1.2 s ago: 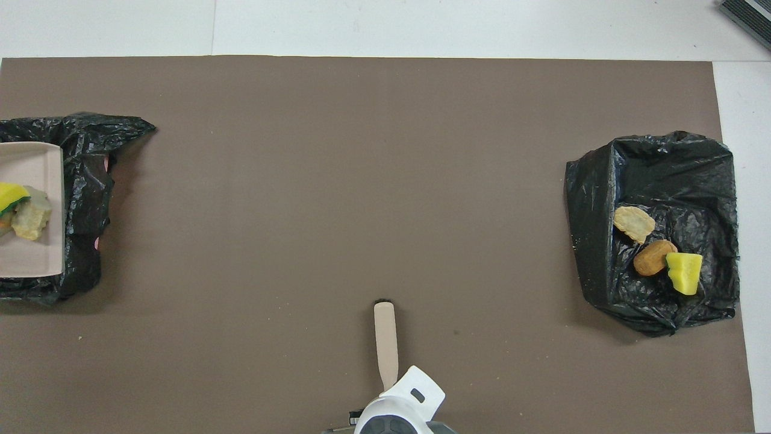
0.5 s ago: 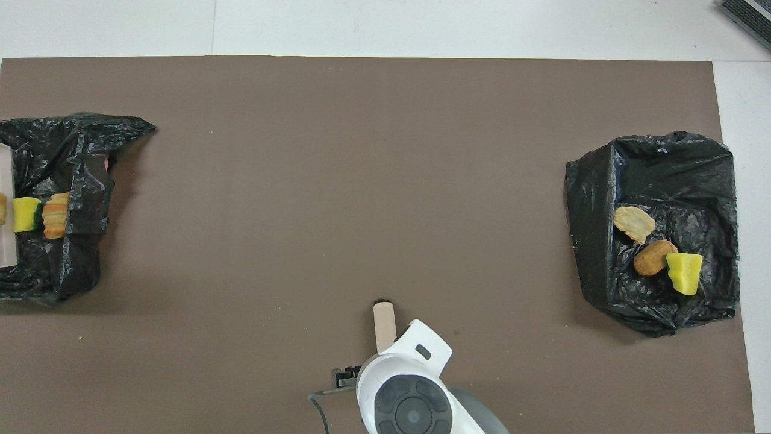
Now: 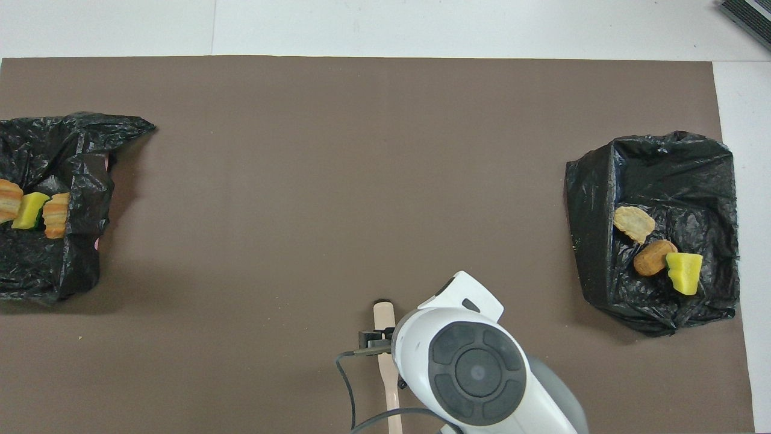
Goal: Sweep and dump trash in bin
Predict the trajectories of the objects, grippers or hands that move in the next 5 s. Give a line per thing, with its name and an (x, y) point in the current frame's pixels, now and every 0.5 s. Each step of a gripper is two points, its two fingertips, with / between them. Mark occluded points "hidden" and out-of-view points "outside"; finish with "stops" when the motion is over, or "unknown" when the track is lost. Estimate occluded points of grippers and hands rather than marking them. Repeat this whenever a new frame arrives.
beige dustpan: hidden hidden hidden (5, 181) (103, 189) (219, 199) (314, 203) (342, 188) (365, 186) (378, 197) (378, 197)
robot's left gripper: outside outside outside outside outside (158, 258)/(143, 247) (291, 267)/(275, 262) (341, 245)/(326, 244) (379, 245)/(364, 246) (371, 217)/(328, 224) (286, 187)/(238, 193)
robot's right gripper: (438, 333)/(382, 336) (494, 301)/(434, 304) (580, 270)/(517, 273) (692, 232)/(627, 238) outside/(706, 210) (766, 213)/(697, 215) outside/(702, 219) (757, 215)/(687, 220) (755, 215)/(685, 220) (754, 215)/(684, 220) (759, 224)/(689, 230)

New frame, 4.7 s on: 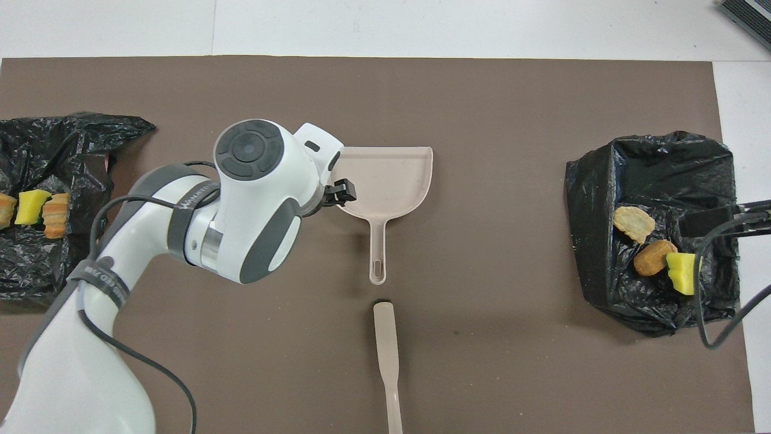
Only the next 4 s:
robot's left gripper: (339, 199)/(293, 209) (239, 183)/(189, 185) (147, 186)/(94, 184) (81, 194)/(27, 196) (76, 198)/(12, 200) (69, 207)/(4, 207) stops

